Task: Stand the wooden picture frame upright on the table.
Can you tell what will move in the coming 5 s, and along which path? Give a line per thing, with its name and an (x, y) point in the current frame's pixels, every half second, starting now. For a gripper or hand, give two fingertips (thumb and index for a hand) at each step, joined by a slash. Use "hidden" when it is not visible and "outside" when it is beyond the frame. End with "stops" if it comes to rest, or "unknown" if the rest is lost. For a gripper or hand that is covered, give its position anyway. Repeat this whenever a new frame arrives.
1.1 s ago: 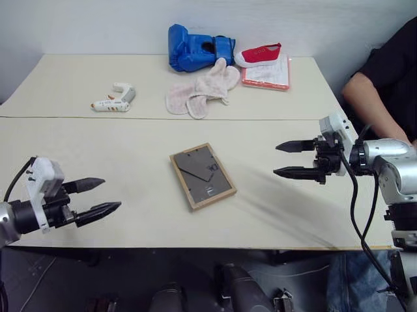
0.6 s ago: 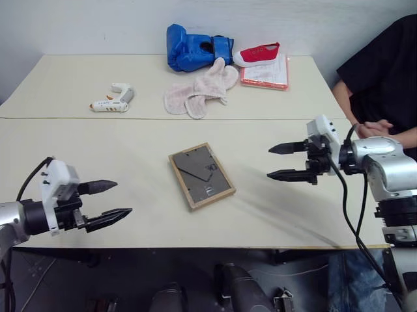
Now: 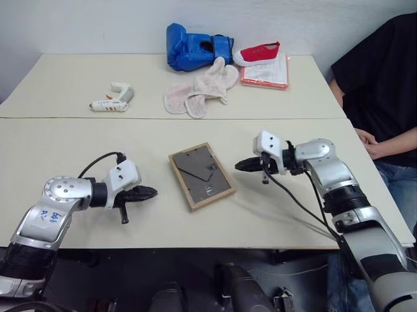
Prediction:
wooden picture frame: (202, 175) (201, 177) (201, 177) (203, 176) (206, 172) (207, 167) (211, 163) (215, 158) (221, 155) (217, 153) (210, 131)
left gripper: (157, 191)/(158, 194) (173, 176)/(174, 178) (170, 189)/(173, 188) (182, 194)/(187, 191) (197, 191)/(201, 188) (197, 187)/(200, 185) (200, 185)/(203, 183) (202, 182)/(206, 180) (206, 181)/(209, 179) (193, 175)/(198, 172) (156, 157)/(168, 171)
right gripper: (235, 166)/(235, 168) (228, 181)/(228, 184) (231, 181)/(231, 183) (229, 182)/(229, 184) (229, 180)/(229, 186) (237, 171)/(236, 184) (248, 155)/(246, 177) (258, 139)/(256, 170) (249, 126)/(249, 147) (230, 129)/(231, 137) (218, 135)/(217, 141)
hand on the right: (363, 141)/(357, 140) (365, 144)/(359, 147) (363, 141)/(359, 146) (364, 141)/(361, 148) (367, 143)/(363, 150) (363, 140)/(360, 148) (362, 138)/(359, 146) (360, 137)/(357, 144) (357, 134)/(354, 142) (351, 130)/(349, 138) (351, 130)/(348, 138)

